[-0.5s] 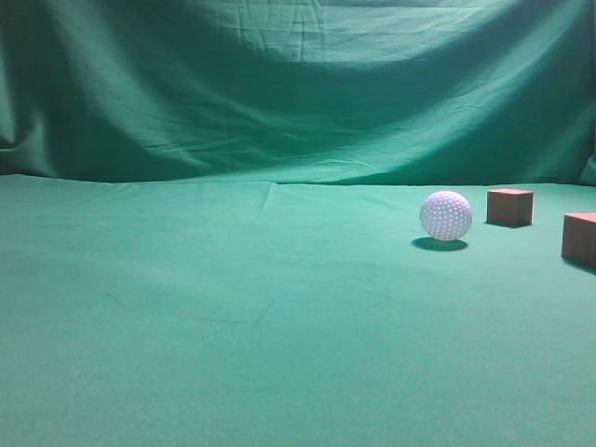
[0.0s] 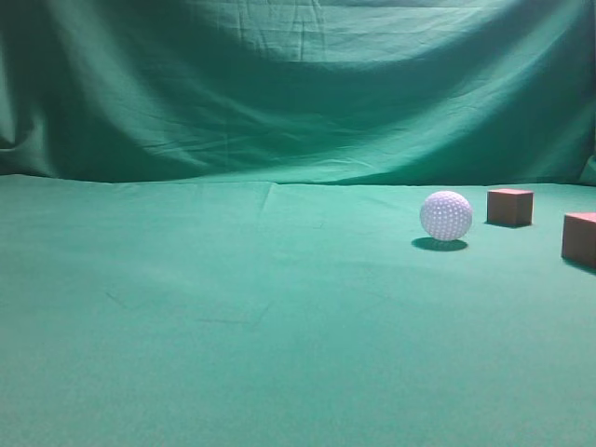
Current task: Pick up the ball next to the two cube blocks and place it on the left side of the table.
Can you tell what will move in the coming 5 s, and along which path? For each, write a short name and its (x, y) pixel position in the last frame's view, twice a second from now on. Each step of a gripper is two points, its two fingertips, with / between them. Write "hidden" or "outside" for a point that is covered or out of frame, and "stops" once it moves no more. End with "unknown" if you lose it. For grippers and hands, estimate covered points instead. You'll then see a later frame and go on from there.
white dimpled ball: (446, 216) (446, 216) (446, 216) (446, 216) (446, 216) (446, 216) (451, 215) (402, 170) (161, 88) (41, 191) (42, 199)
robot's right gripper: outside outside outside outside outside (439, 141)/(484, 143) (412, 222)/(461, 218) (373, 164)/(399, 166) (93, 96)/(124, 102) (12, 200)/(46, 198) (9, 140)/(76, 142)

